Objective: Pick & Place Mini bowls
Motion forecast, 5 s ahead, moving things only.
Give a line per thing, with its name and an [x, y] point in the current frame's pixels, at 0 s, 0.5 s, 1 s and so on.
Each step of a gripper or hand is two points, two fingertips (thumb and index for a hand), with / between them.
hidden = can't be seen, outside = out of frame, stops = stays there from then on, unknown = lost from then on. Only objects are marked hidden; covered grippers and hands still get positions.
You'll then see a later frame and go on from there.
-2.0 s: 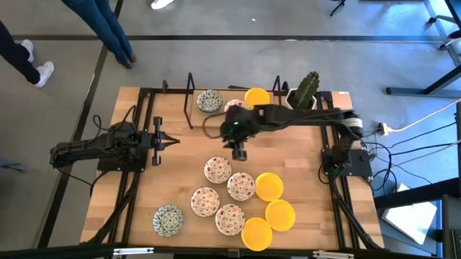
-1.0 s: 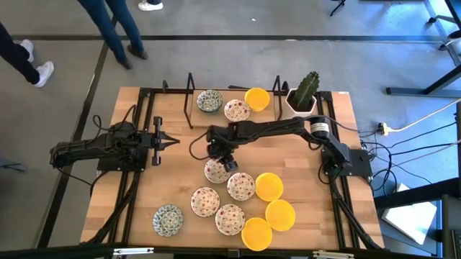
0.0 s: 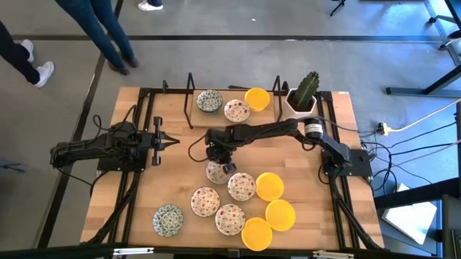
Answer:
white bowl with red floral pattern: [219, 170] [224, 162] [230, 153] [238, 142] [267, 137] [295, 146] [302, 161] [300, 169] [299, 166] [291, 162] [265, 145]
robot's right gripper: [215, 162]/[214, 159] [213, 148]/[213, 147] [219, 141]/[219, 140] [233, 127]/[233, 126] [267, 117]/[267, 116] [301, 130]/[301, 129] [297, 162]/[297, 161] [296, 157]/[296, 157] [295, 156]/[295, 156] [288, 154]/[288, 154] [261, 129]/[262, 129]

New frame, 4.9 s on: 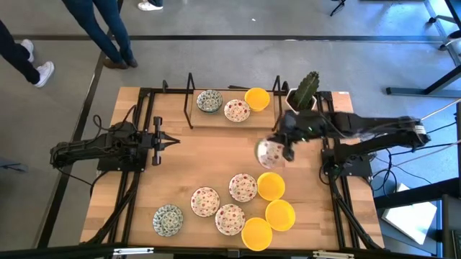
white bowl with red floral pattern: [269, 152] [247, 121] [238, 109] [238, 105] [237, 107] [237, 106] [237, 106] [236, 107] stops
robot's right gripper: [266, 137]/[266, 136] [247, 106]/[247, 106] [240, 97]/[240, 97] [241, 94]/[241, 94] [239, 97]/[240, 97] [240, 96]/[240, 96] [240, 97]/[240, 96] [239, 98]/[239, 97] [238, 99]/[240, 97] [236, 100]/[238, 96] [232, 95]/[234, 91]

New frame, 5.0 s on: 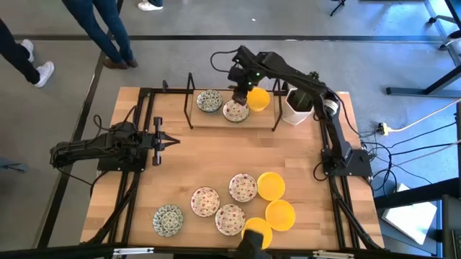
robot's right gripper: [232, 95]/[234, 91] [235, 99]/[235, 98] [287, 118]/[287, 118] [299, 146]/[298, 146] [307, 152]/[307, 151] [301, 158]/[301, 157] [300, 159]/[300, 159] [283, 158]/[283, 158] [267, 164]/[267, 161] [271, 180]/[271, 169] [271, 184]/[270, 170]

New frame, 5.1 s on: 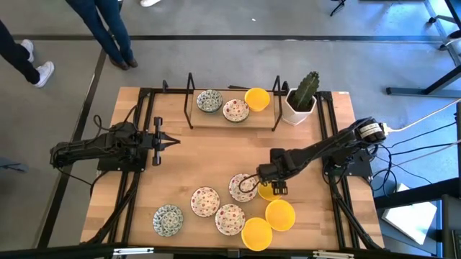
yellow bowl: [270, 186] [271, 184] [273, 182] [275, 175] [277, 168] [280, 164] [285, 162] [289, 159] [277, 149] [258, 128] [251, 94]
robot's right gripper: [271, 183]/[270, 170] [270, 180]/[269, 169] [270, 173]/[270, 172] [268, 168]/[268, 168] [274, 155]/[273, 155] [284, 148]/[284, 148] [291, 145]/[291, 145] [290, 146]/[290, 146] [291, 139]/[291, 139] [260, 113]/[260, 113] [256, 71]/[256, 71]

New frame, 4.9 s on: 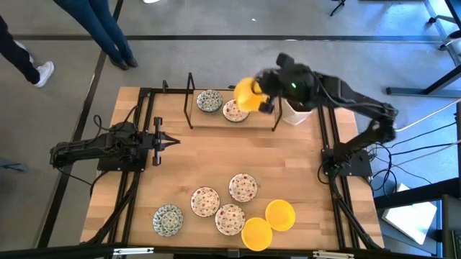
yellow bowl: [251, 95] [254, 90] [257, 85] [257, 90] [256, 93] [256, 95] stops
human hand: outside outside [290, 243]/[298, 231] [288, 241]/[296, 228] [289, 244]/[298, 232] [289, 241]/[297, 229] [288, 237]/[295, 224] [289, 241]/[297, 229] [280, 248]/[288, 235] stops
robot's right gripper: [256, 77]/[256, 77] [260, 65]/[260, 65] [261, 70]/[261, 70] [259, 78]/[259, 78] [259, 82]/[259, 81] [261, 86]/[261, 86] [260, 86]/[261, 83] [260, 82]/[262, 78] [257, 82]/[257, 81] stops

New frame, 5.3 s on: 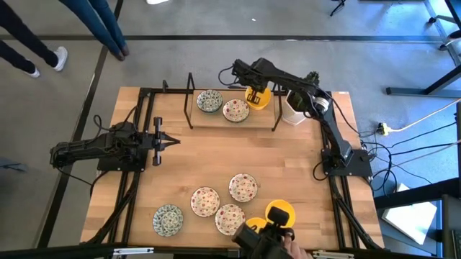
robot's right gripper: [261, 85]/[261, 85] [258, 85]/[258, 85] [263, 79]/[263, 79] [266, 81]/[266, 81] [261, 75]/[261, 75] [258, 91]/[258, 91] [297, 132]/[297, 132] [297, 147]/[297, 146] [294, 152]/[294, 152] stops

